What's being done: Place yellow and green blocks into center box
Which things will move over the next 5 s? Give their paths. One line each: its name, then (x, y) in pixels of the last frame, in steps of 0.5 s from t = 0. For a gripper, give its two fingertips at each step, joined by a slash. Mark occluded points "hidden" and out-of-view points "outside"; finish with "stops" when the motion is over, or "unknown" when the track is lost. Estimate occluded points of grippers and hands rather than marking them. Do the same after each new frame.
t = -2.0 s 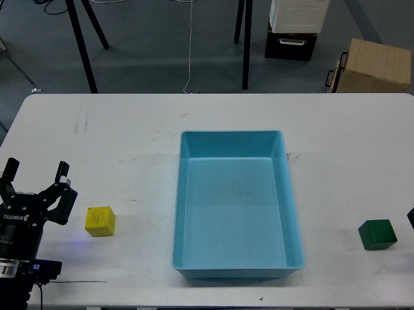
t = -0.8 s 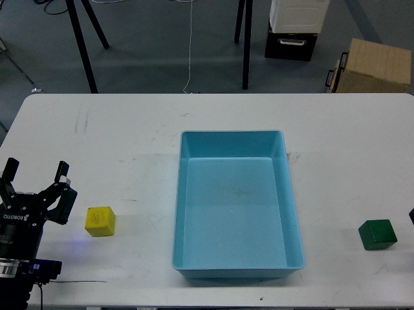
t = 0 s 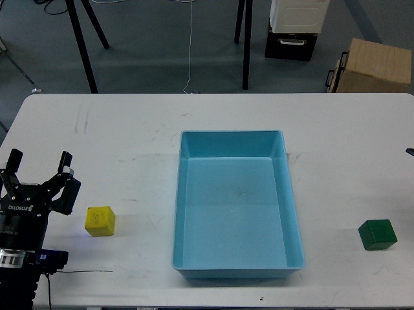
green block: (378, 234) (378, 234) (378, 234) (378, 234) (380, 234) (378, 225) (328, 117) (244, 170) (237, 208) (237, 217) (237, 220)
left gripper: (17, 151)/(67, 154) (18, 150)/(68, 153) (21, 152)/(70, 155) (22, 154)/(71, 157) (22, 156)/(71, 158) (22, 156)/(71, 158) (23, 157)/(72, 160) (23, 160)/(71, 161) stops
right gripper: (407, 150)/(413, 170) (369, 129)/(397, 158) (353, 192)/(355, 199) (358, 226)/(361, 234) (364, 231)/(366, 235) (362, 222)/(364, 226) (313, 117)/(314, 121) (230, 178)/(235, 171) (223, 219)/(230, 208) (220, 228)/(230, 217) (216, 234)/(232, 216)

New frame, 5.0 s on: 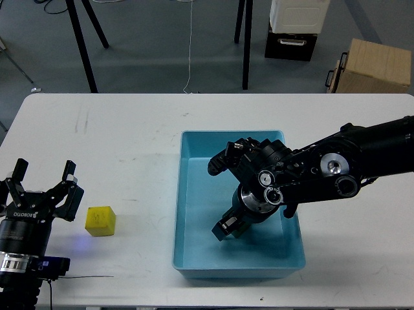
left gripper: (23, 161)/(71, 163) (23, 161)/(71, 163) (24, 160)/(72, 162) (24, 160)/(71, 162) (22, 160)/(69, 161) (19, 158)/(67, 159) (12, 139)/(58, 142) (0, 94)/(36, 102) (25, 43)/(39, 69) (133, 73)/(135, 125) (126, 158)/(128, 170)
right gripper: (216, 234)/(232, 216) (218, 135)/(225, 135) (257, 46)/(270, 36) outside (413, 165)/(413, 163) (413, 172)/(413, 167) (413, 174)/(413, 169) outside (411, 169)/(413, 163) (411, 165)/(413, 160) (411, 165)/(413, 160)

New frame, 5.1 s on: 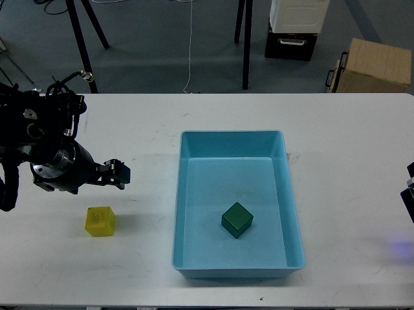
yellow block: (100, 222) (100, 222) (103, 221) (108, 220) (111, 208) (172, 153) (223, 165) (218, 159) (217, 178) (220, 186) (223, 190)
left gripper: (125, 170)/(127, 177) (107, 196)/(108, 200) (116, 201)/(118, 205) (129, 203)/(133, 207) (123, 203)/(126, 199) (186, 148)/(192, 146) (237, 160)/(248, 164) (232, 156)/(242, 153) (230, 174)/(236, 169) (232, 181)/(238, 176) (235, 182)/(241, 178)

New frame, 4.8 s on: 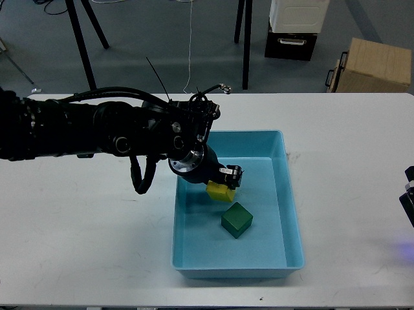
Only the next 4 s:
yellow block: (221, 188) (226, 193) stops
left gripper: (234, 183)/(240, 178) (237, 180)/(244, 178) (305, 131)/(316, 133) (324, 17)/(333, 47) outside (0, 0)/(50, 0) (0, 76)/(42, 80) (0, 167)/(39, 169) (0, 176)/(47, 176)
right gripper: (409, 169)/(413, 163) (409, 169)/(413, 163) (410, 168)/(413, 163) (407, 166)/(413, 161) (405, 165)/(413, 160) (401, 166)/(413, 161) (401, 164)/(413, 159) (386, 162)/(413, 158) (376, 166)/(413, 161)

